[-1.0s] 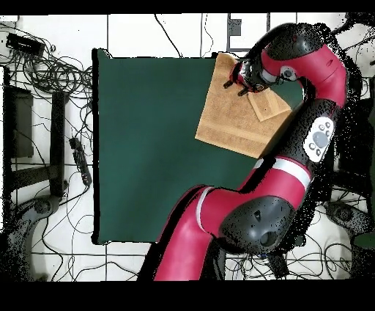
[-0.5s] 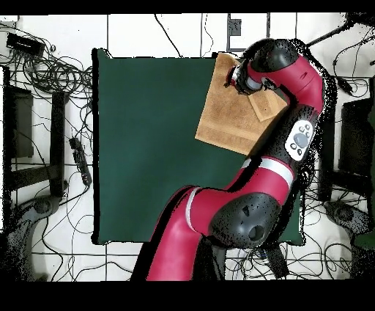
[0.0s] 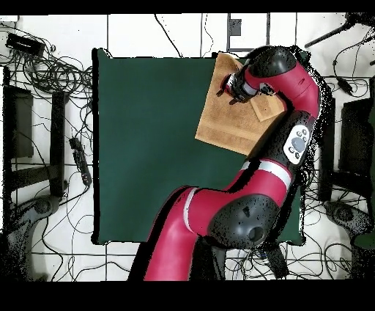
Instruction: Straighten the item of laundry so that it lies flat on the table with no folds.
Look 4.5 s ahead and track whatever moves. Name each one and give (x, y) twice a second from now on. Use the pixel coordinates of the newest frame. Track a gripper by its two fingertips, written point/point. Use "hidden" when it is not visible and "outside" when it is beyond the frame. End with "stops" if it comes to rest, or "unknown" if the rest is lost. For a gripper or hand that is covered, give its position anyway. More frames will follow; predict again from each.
orange towel: (240, 110) (240, 110) (240, 110) (240, 110) (240, 110) (240, 110) (238, 109) (233, 109) (227, 112) (224, 117)
gripper: (221, 93)/(230, 99) (222, 106)/(232, 112) (224, 112)/(233, 118) (224, 112)/(233, 118) (224, 111)/(233, 117) (224, 111)/(232, 117) (226, 114)/(226, 114) (221, 112)/(221, 112) (217, 116)/(217, 116) (213, 122)/(213, 122)

